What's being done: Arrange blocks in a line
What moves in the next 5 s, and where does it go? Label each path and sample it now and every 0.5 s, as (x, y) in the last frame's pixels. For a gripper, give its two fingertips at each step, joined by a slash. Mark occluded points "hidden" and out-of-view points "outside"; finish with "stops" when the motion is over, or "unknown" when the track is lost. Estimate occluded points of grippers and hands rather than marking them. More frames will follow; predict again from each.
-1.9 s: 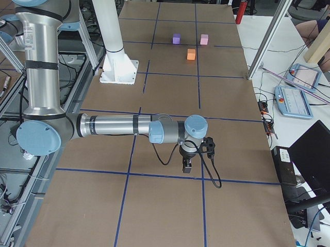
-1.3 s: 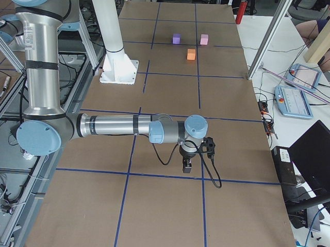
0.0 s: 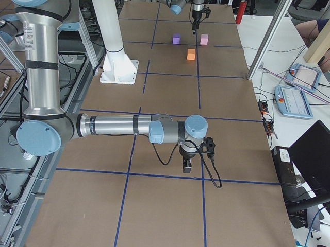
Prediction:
orange block: (191, 55) (191, 55) (191, 55) (191, 55) (191, 55) (191, 54) (192, 47) (193, 41) (193, 36) stops
right gripper: (194, 34)/(194, 30) (193, 43)/(193, 39) (192, 51)/(192, 47) (191, 54)/(192, 49) (191, 56)/(191, 51) (191, 56)/(191, 52) (192, 50)/(192, 46) (193, 43)/(193, 39) (193, 39)/(193, 35) (191, 37)/(191, 34) (191, 38)/(191, 34)

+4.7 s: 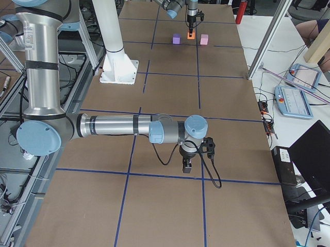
right gripper: (191, 37)/(191, 33) (190, 38)/(191, 35) (190, 40)/(190, 37) (190, 42)/(190, 38) (190, 42)/(190, 38) (190, 42)/(190, 38) (190, 42)/(190, 38) (192, 34)/(192, 30) (194, 25)/(195, 21) (197, 16)/(197, 12) outside

